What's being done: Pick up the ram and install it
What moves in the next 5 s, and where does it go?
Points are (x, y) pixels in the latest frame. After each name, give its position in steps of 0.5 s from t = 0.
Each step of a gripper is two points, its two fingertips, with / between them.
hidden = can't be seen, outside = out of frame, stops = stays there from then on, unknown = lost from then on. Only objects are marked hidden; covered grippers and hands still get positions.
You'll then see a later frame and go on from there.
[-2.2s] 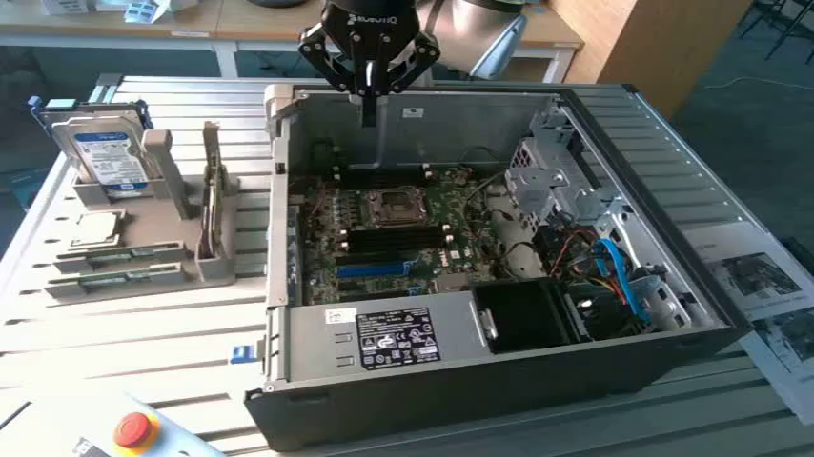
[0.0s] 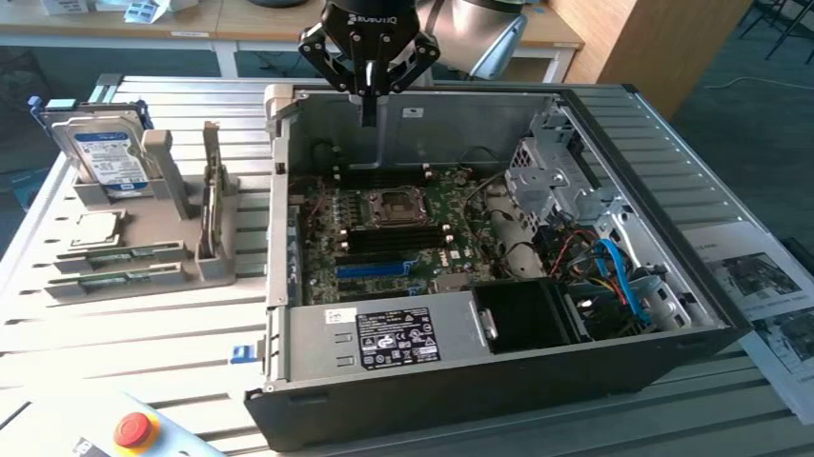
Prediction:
gripper: (366, 122)/(365, 122) (365, 123)/(365, 123) (362, 123)/(361, 123) (360, 123)/(359, 123) (357, 123)/(357, 123) (354, 123)/(353, 123) (349, 123)/(349, 123) (345, 123)/(344, 123) (338, 123)/(337, 123) (329, 123)/(329, 123) (322, 123)/(321, 123)

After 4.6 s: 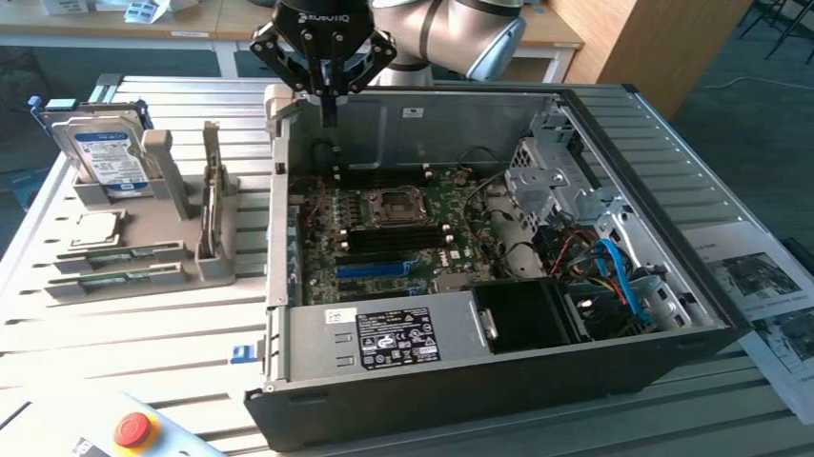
gripper: (328, 123)/(327, 123) (320, 123)/(320, 123) (313, 124)/(312, 124) (305, 124)/(304, 124) (296, 124)/(296, 124) (287, 124)/(287, 124) (277, 124)/(276, 124) (267, 125)/(266, 125) (257, 125)/(256, 125) (248, 125)/(247, 125) (239, 125)/(238, 125)

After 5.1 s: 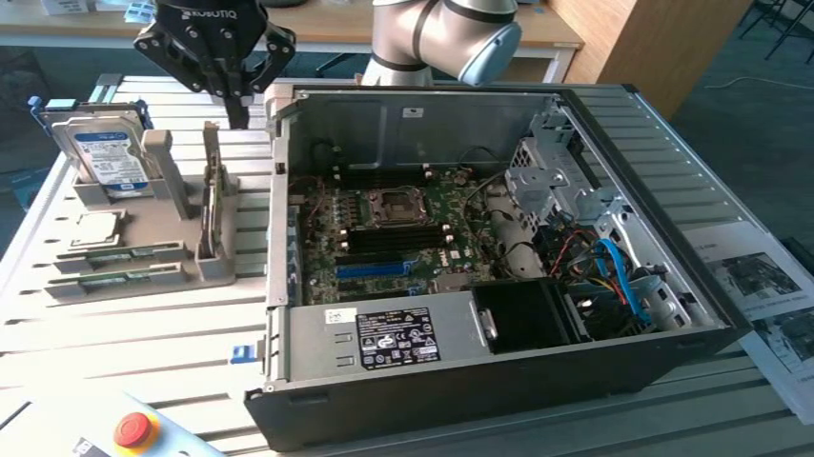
gripper: (237, 125)/(236, 125) (228, 125)/(227, 125) (219, 126)/(218, 126) (209, 126)/(209, 126) (200, 126)/(199, 126) (190, 126)/(190, 126) (181, 127)/(181, 127) (172, 127)/(171, 127) (166, 127)/(165, 127) (166, 127)/(165, 127) (156, 127)/(155, 127)

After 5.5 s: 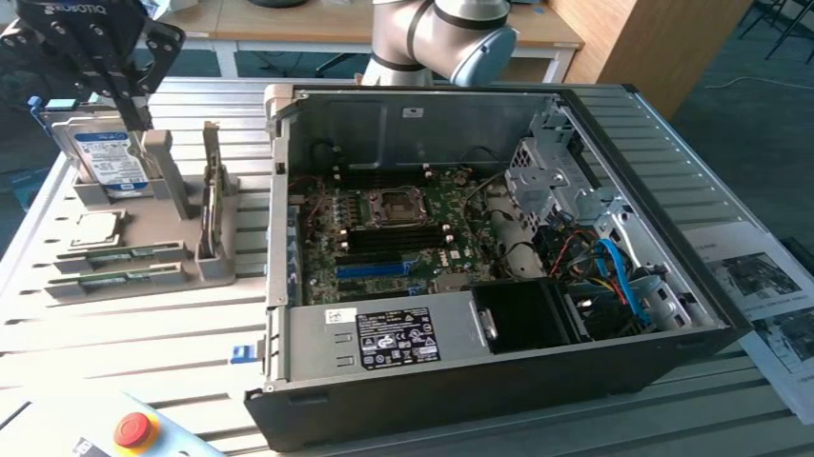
gripper: (141, 128)/(141, 128) (127, 128)/(127, 128) (112, 128)/(111, 128) (97, 128)/(96, 128) (82, 129)/(81, 129) (74, 129)/(73, 129) (74, 129)/(73, 129) (76, 125)/(75, 125) (79, 119)/(78, 119) stops

